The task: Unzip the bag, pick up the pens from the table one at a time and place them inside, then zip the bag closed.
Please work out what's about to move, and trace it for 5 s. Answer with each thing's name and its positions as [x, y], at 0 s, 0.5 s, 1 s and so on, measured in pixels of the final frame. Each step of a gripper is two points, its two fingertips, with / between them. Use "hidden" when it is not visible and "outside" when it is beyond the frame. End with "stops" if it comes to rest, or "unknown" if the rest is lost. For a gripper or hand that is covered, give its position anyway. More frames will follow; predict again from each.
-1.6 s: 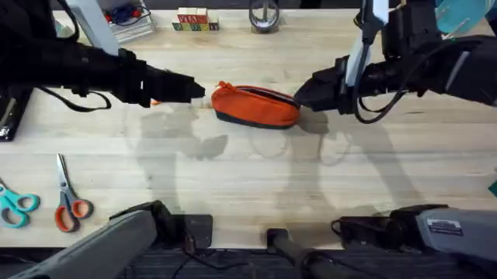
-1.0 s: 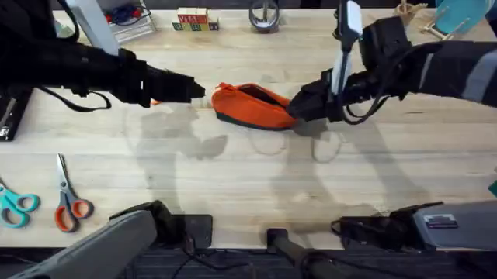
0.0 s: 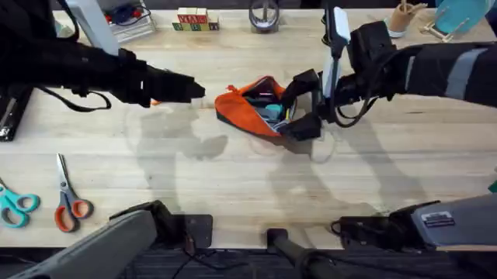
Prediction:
robot's left gripper: [175, 80]/[201, 88] [175, 80]/[201, 88] [175, 80]/[201, 88] [176, 81]/[202, 89] [146, 97]/[180, 87] [124, 98]/[164, 80] [123, 67]/[164, 51] [152, 75]/[181, 55] [164, 83]/[188, 62] [169, 88]/[188, 72] [181, 82]/[181, 82]
robot's right gripper: [278, 127]/[281, 99] [280, 102]/[287, 70] [300, 71]/[319, 30] [315, 97]/[335, 59] [321, 107]/[344, 69] stops

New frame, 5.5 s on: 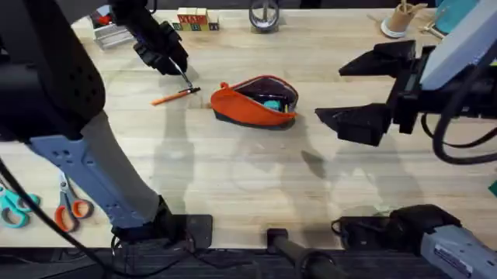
silver pen: [180, 72] [165, 61] [162, 49] [212, 40] [256, 51] [268, 61] [271, 73] [269, 82] [267, 86] [265, 87] [263, 88]
robot's left gripper: [181, 70]/[181, 70] [165, 54]/[165, 54] [152, 37]/[152, 37] [216, 41]/[216, 41] [262, 53]/[262, 54] [274, 60]/[274, 60] [273, 76]/[273, 76] [272, 85]/[272, 85] [272, 83]/[272, 83] [268, 87]/[268, 87] [263, 89]/[263, 89]

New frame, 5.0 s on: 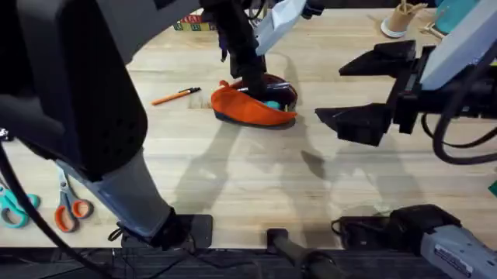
silver pen: [263, 88] [267, 99] [268, 103] stops
robot's left gripper: [263, 89]/[263, 89] [261, 83]/[263, 97] [260, 77]/[264, 105] [255, 58]/[267, 86] [229, 39]/[247, 72] [171, 37]/[198, 64] [156, 79]/[182, 97] [149, 81]/[173, 103] [158, 91]/[179, 110] [164, 91]/[180, 106] [173, 98]/[174, 98]

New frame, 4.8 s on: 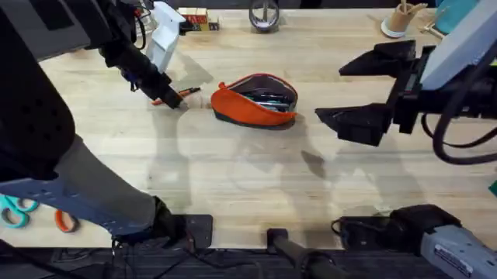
orange pen with black clip: [175, 96] [175, 96] [184, 82] [192, 67] [216, 60] [257, 64] [271, 74] [267, 88] [264, 93] [264, 98] [265, 102]
robot's left gripper: [168, 94]/[177, 102] [174, 98]/[174, 98] [171, 78]/[171, 78] [175, 59]/[175, 59] [207, 65]/[207, 65] [254, 68]/[254, 68] [267, 75]/[267, 75] [265, 88]/[265, 88] [260, 95]/[260, 95] [257, 91]/[259, 97] [254, 80]/[262, 110]

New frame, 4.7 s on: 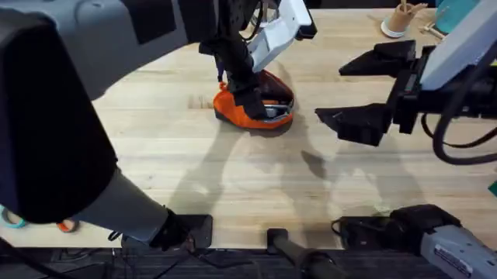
robot's left gripper: [254, 81]/[262, 110] [254, 75]/[263, 105] [249, 29]/[266, 67] [198, 36]/[228, 71] [176, 42]/[211, 70] [180, 59]/[210, 82] [166, 68]/[196, 91] [170, 88]/[190, 115] [164, 80]/[181, 108] [168, 83]/[183, 109] [168, 83]/[183, 109]
robot's right gripper: [319, 107]/[341, 72] [319, 107]/[341, 72] [319, 107]/[341, 72] [319, 107]/[341, 71] [319, 107]/[341, 72] [319, 107]/[341, 72] [319, 107]/[341, 72] [319, 108]/[341, 72] [319, 107]/[341, 72] [325, 91]/[353, 64] [302, 58]/[332, 30]

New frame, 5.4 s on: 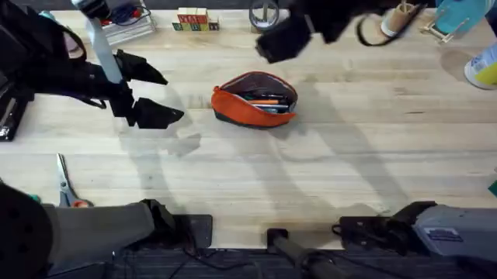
robot's right gripper: [259, 44]/[289, 14] [230, 44]/[258, 13] [219, 50]/[246, 18] [204, 72]/[227, 39] [200, 92]/[220, 60] [199, 91]/[219, 60] [193, 79]/[222, 56] [196, 80]/[224, 59] [201, 89]/[224, 69] [206, 95]/[225, 77] [210, 96]/[220, 86]

